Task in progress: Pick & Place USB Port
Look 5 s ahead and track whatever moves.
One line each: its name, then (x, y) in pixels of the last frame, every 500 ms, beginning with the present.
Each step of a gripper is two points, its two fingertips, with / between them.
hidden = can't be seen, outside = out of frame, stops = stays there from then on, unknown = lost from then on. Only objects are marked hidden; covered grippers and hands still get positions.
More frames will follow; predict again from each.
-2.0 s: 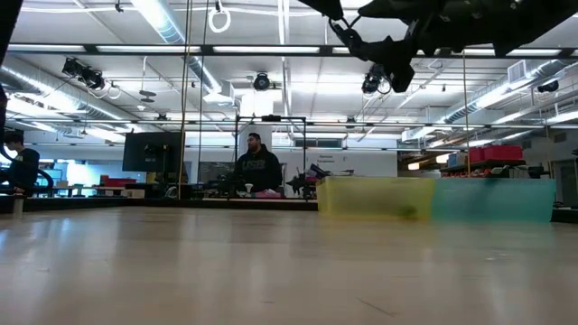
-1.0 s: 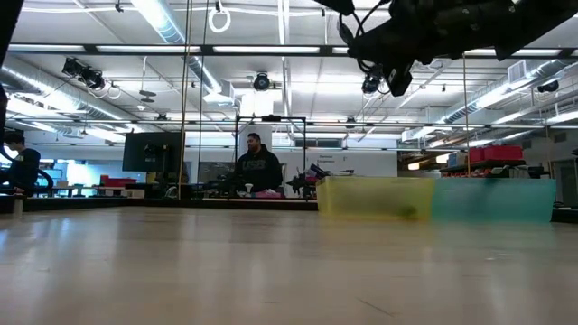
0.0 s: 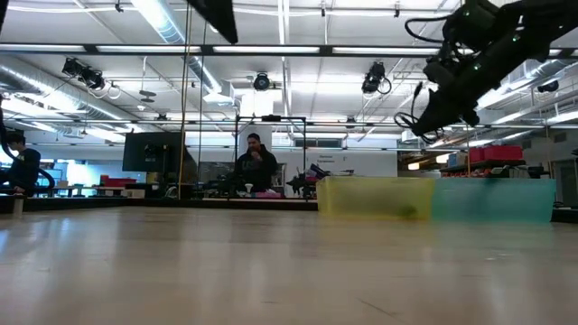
black USB cable: (417, 122) (439, 136) (446, 140) (448, 142) (460, 181) (468, 208) stops
robot's left gripper: (232, 37)/(235, 40) (183, 109)/(186, 112) (184, 149)/(187, 152) (191, 150)/(193, 153) (192, 151)/(194, 154) (248, 134)/(252, 137) (311, 53)/(315, 53) (281, 46)/(284, 45) (163, 23)/(161, 18) (143, 32)/(141, 28) (134, 68)/(132, 65)
robot's right gripper: (412, 130)/(412, 131) (436, 147)/(436, 147) (446, 151)/(447, 151) (447, 151)/(448, 151) (443, 149)/(452, 153) (410, 81)/(410, 107) outside/(389, 4) outside outside outside outside/(463, 27)

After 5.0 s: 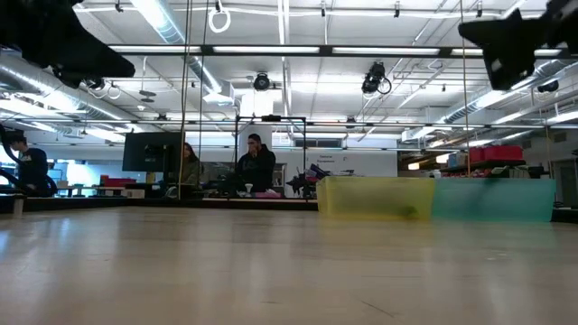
robot's left gripper: (134, 68)/(132, 65) (132, 70)/(130, 68) (132, 90)/(130, 89) (114, 96)/(111, 94) (109, 112)/(106, 110) (147, 92)/(143, 90) (173, 102)/(171, 98) (172, 87)/(170, 83) (156, 33)/(153, 27) (141, 11)/(138, 3) (142, 12)/(139, 5)
robot's right gripper: outside/(463, 27) (487, 37)/(460, 71) (506, 53)/(469, 88) (511, 48)/(471, 83) (514, 28)/(463, 68) (454, 55)/(420, 83) (404, 82)/(394, 106) (405, 72)/(401, 95) outside/(444, 19) outside outside

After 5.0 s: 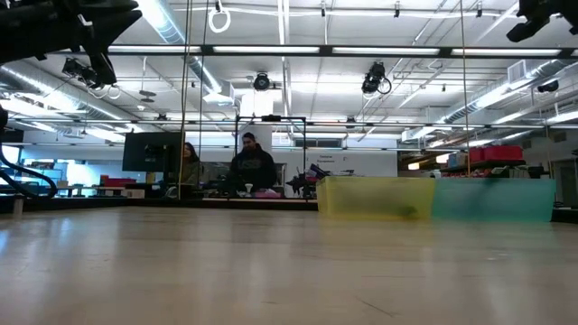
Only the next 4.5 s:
robot's left gripper: (142, 12)/(139, 5) (145, 18)/(143, 11) (149, 27)/(147, 20) (149, 27)/(148, 21) (152, 33)/(151, 27) (158, 83)/(157, 79) stops
robot's right gripper: outside outside (453, 61)/(442, 79) (452, 71)/(441, 91) stops

